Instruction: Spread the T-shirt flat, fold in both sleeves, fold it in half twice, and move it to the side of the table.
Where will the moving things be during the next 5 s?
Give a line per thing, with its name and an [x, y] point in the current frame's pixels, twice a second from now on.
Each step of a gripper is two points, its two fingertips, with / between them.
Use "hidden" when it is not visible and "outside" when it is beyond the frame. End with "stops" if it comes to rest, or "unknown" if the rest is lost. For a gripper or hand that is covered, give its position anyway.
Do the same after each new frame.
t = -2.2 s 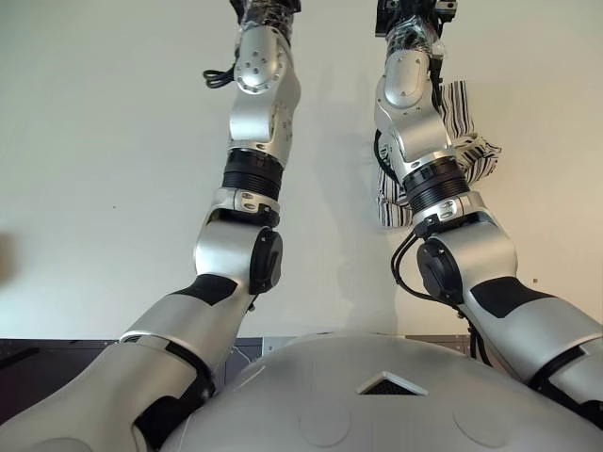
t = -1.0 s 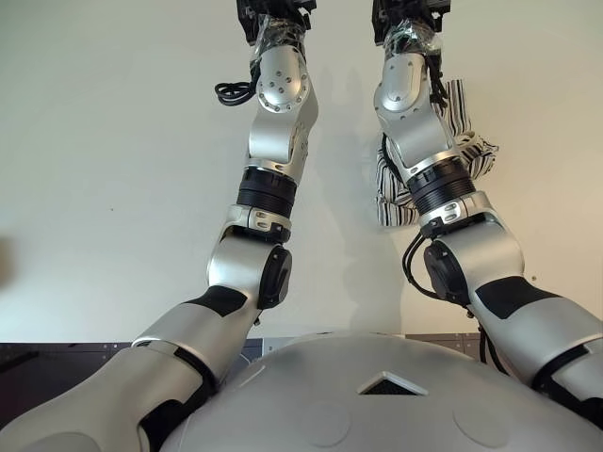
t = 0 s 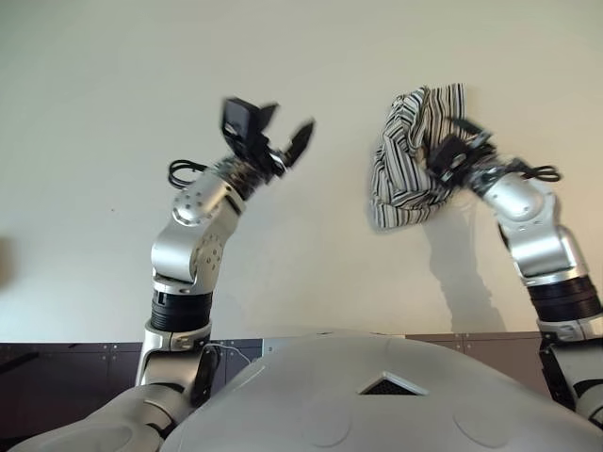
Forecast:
black and white striped T-shirt: [422, 156] [375, 166] [343, 168] [361, 155] [360, 164] [354, 168] [351, 162] [351, 161] [351, 161] [352, 174] [350, 181]
left gripper: [279, 104]/[314, 120] [258, 130]/[290, 150] [220, 144]/[253, 164] [205, 139]/[243, 154] [283, 155]/[311, 181] [298, 153]/[324, 180] [280, 135]/[308, 162] [219, 64]/[253, 96] [261, 95]/[281, 130] [267, 159]/[290, 187] [259, 166]/[283, 193]
right gripper: [447, 117]/[420, 153] [414, 120]/[392, 159] [405, 123]/[385, 159] [439, 142]/[416, 168] [423, 160]/[404, 192] [439, 123]/[413, 151] [438, 126]/[412, 151] [442, 185]/[421, 214] [422, 199]/[399, 222] [444, 177]/[420, 208] [450, 175]/[428, 204]

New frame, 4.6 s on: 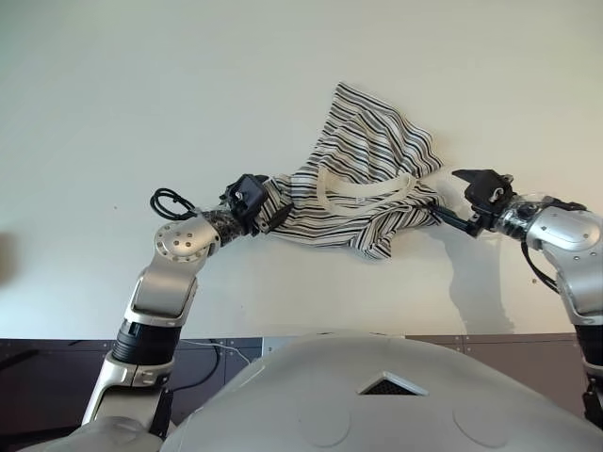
black and white striped T-shirt: [354, 179] [349, 182] [349, 176] [349, 170] [347, 133] [364, 42] [383, 83] [358, 147] [339, 167] [338, 172] [331, 172]
left gripper: [269, 176]/[294, 202] [256, 164]/[281, 191] [257, 150]/[275, 169] [258, 136]/[269, 147] [245, 83]/[252, 86] outside outside [239, 39]/[251, 46] [224, 39]/[239, 45] [200, 40]/[219, 43] [222, 94]/[234, 104]
right gripper: [451, 172]/[427, 204] [449, 176]/[428, 203] [446, 181]/[430, 201] [442, 186]/[432, 198] [454, 140]/[447, 148] outside outside [460, 48]/[448, 53] [472, 42]/[455, 46] [493, 31]/[466, 35] [502, 80]/[477, 95]

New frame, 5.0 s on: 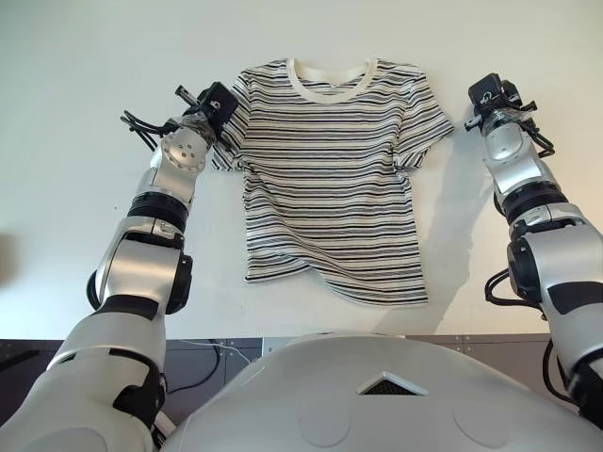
black and white striped T-shirt: [331, 172] [338, 169] [335, 169] [332, 172] [328, 186] [339, 180] [353, 169] [357, 170] [354, 178] [353, 183] [353, 199]
left gripper: [222, 94]/[234, 104] [225, 94]/[236, 105] [255, 161]/[265, 173] [280, 209]/[289, 223] [285, 184]/[296, 201] [286, 186]/[297, 204] [286, 196]/[297, 212] [284, 215]/[293, 231] [279, 240]/[286, 257] [282, 238]/[288, 254] [284, 252]/[290, 267]
right gripper: [502, 80]/[477, 95] [461, 85]/[440, 99] [437, 144]/[421, 161] [427, 178]/[413, 197] [468, 114]/[446, 130] [458, 111]/[436, 128] [435, 122]/[415, 141] [426, 156]/[409, 176] [427, 203]/[413, 224] [422, 206]/[411, 227] [432, 196]/[418, 216]

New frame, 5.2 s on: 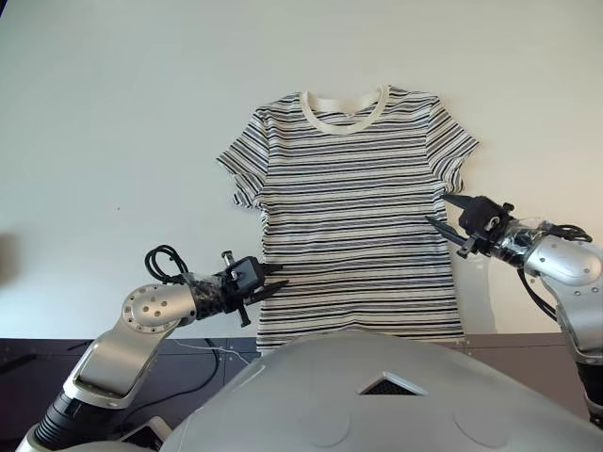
left gripper: [284, 266]/[289, 281] [193, 109]/[208, 122] [202, 121]/[209, 150] [204, 116]/[210, 143] [211, 114]/[213, 141] [233, 130]/[224, 155] [236, 133]/[234, 165] [229, 121]/[224, 153] [216, 137]/[215, 148] [209, 144]/[211, 154] [216, 129]/[215, 150]
right gripper: [440, 196]/[425, 216] [460, 100]/[439, 121] [452, 94]/[431, 114] [447, 99]/[425, 119] [442, 105]/[421, 123] [440, 111]/[418, 129] [437, 112]/[416, 130] [433, 113]/[413, 131] [427, 117]/[406, 135] [428, 121]/[407, 138] [427, 125]/[407, 142]

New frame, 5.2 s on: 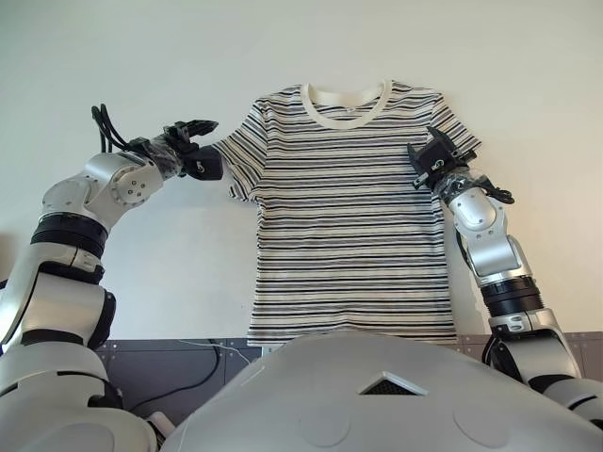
left gripper: [219, 123]/[217, 148] [225, 141]/[223, 149] [231, 123]/[231, 131] [271, 112]/[271, 122] [265, 91]/[272, 103] [245, 67]/[261, 82] [224, 42]/[250, 60] [224, 42]/[250, 60] [228, 47]/[253, 65] [229, 65]/[252, 83] [224, 104]/[245, 121]
right gripper: [427, 126]/[407, 143] [427, 125]/[407, 142] [427, 125]/[407, 142] [426, 126]/[406, 143] [437, 126]/[423, 145] [452, 126]/[445, 147] [466, 125]/[467, 149] [463, 121]/[466, 142] [455, 117]/[459, 133] [446, 120]/[449, 134] [436, 134]/[434, 152]

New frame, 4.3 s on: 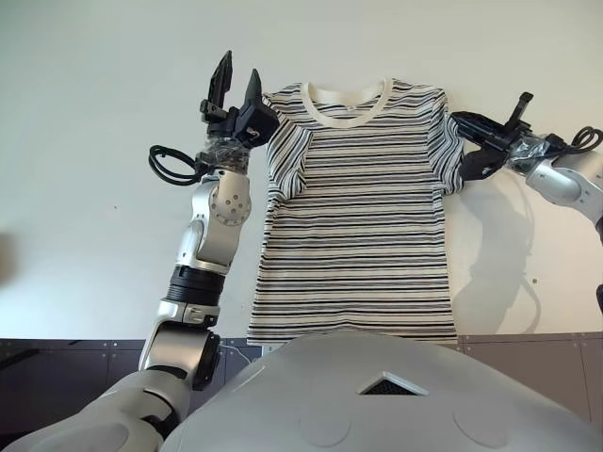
black and white striped T-shirt: [356, 211] [354, 214] [352, 217] [350, 219] [350, 221] [350, 221] [350, 221] [349, 217] [349, 194] [350, 156] [350, 143]
left gripper: [231, 50]/[255, 68] [226, 88]/[248, 105] [221, 127]/[241, 143] [217, 165]/[234, 181] [246, 239]/[252, 265] [266, 283]/[260, 318] [269, 318]/[263, 349] [272, 308]/[266, 324] [270, 239]/[269, 247] [262, 111]/[265, 119] [262, 92]/[268, 101]
right gripper: [450, 114]/[455, 127] [440, 128]/[440, 145] [430, 142]/[426, 163] [420, 156]/[411, 181] [440, 241]/[438, 263] [446, 291]/[450, 312] [441, 309]/[448, 328] [435, 312]/[440, 320] [440, 243]/[439, 250] [441, 112]/[437, 119] [436, 72]/[424, 80]

